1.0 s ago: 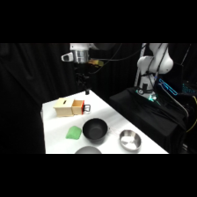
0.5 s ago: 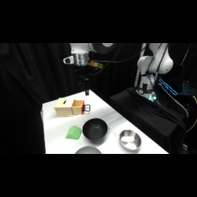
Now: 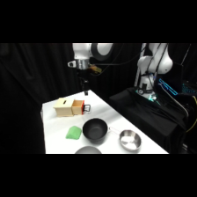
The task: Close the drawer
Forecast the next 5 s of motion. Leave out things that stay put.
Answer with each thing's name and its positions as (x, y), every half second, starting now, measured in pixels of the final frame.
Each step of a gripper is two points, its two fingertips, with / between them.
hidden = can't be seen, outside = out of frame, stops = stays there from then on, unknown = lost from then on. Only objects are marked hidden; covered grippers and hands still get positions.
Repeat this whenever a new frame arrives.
wooden drawer with red front and black handle: (78, 107) (78, 107) (78, 107) (78, 107) (78, 107) (78, 107) (78, 107) (76, 107) (74, 107) (68, 107) (67, 108)
gripper: (84, 90)/(86, 95) (85, 95)/(85, 101) (86, 99)/(86, 104) (88, 102)/(87, 108) (89, 105)/(87, 111) (88, 108)/(86, 114) (86, 109)/(84, 116) (85, 108)/(83, 114) (82, 106)/(80, 112) (75, 106)/(73, 112) (74, 105)/(72, 112)

